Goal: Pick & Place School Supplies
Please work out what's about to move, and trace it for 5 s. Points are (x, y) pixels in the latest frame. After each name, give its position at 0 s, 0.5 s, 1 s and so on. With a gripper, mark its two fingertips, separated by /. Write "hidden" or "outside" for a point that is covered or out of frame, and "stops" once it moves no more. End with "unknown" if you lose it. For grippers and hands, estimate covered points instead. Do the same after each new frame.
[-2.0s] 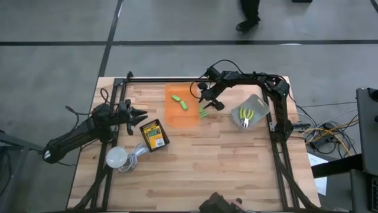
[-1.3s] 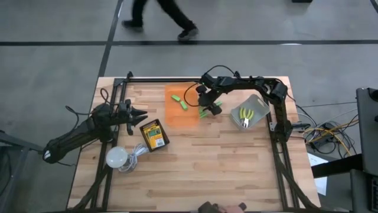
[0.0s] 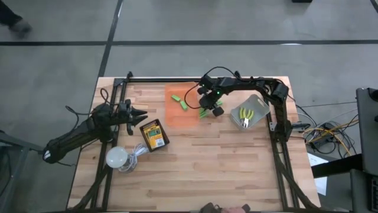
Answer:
green eraser: (202, 111) (203, 102) (194, 89) (188, 99) (187, 108) (188, 110) stops
robot's right gripper: (204, 109)/(203, 108) (206, 102)/(205, 101) (196, 90)/(196, 87) (190, 101)/(190, 99) (190, 109)/(190, 107) (191, 111)/(191, 109) (191, 112)/(190, 108) (196, 92)/(196, 88) (210, 98)/(209, 94) (214, 103)/(213, 99) (215, 103)/(214, 98)

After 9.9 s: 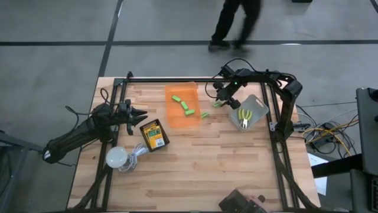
green eraser: (217, 104) (217, 104) (217, 104) (217, 104) (216, 103) (216, 103) (216, 103) (216, 103) (216, 104) (216, 104) (212, 97)
robot's right gripper: (219, 106)/(216, 102) (220, 107)/(216, 102) (218, 105)/(217, 103) (218, 103)/(217, 102) (215, 96)/(215, 95) (214, 101)/(213, 97) (213, 105)/(213, 99) (214, 106)/(213, 100) (214, 108)/(213, 102) (214, 106)/(213, 104) (214, 103)/(214, 101)

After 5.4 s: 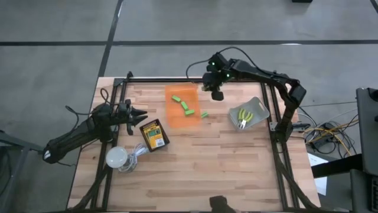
green eraser: (206, 88) (191, 92) (184, 101) (182, 106) (183, 111) (184, 118) stops
robot's right gripper: (205, 91)/(204, 89) (186, 93)/(186, 91) (181, 103)/(180, 101) (179, 107)/(178, 105) (182, 113)/(181, 111) (184, 116)/(183, 112) (190, 104)/(189, 100) (206, 112)/(204, 105) (205, 116)/(202, 110) stops

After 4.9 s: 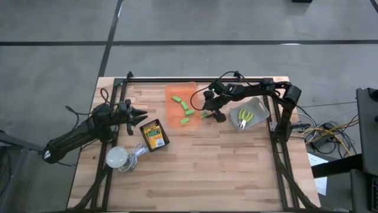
green eraser: (204, 115) (204, 115) (205, 115) (205, 115) (199, 110) (192, 103) (185, 97) (181, 104) (181, 109) stops
robot's right gripper: (206, 117)/(202, 110) (206, 119)/(203, 112) (205, 119)/(202, 113) (204, 117)/(203, 114) (205, 113)/(204, 111) (198, 98)/(198, 96) (185, 94)/(184, 92) (181, 107)/(180, 105) (181, 112)/(180, 110) (181, 113)/(180, 109) (180, 104)/(179, 99)

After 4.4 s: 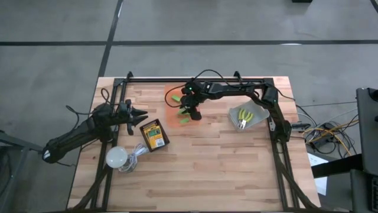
robot's right gripper: (181, 113)/(180, 109) (180, 108)/(179, 104) (193, 94)/(193, 88) (206, 93)/(205, 87) (207, 95)/(208, 88) (221, 100)/(222, 94) (231, 107)/(232, 102) (235, 114)/(236, 109) (240, 112)/(242, 106) stops

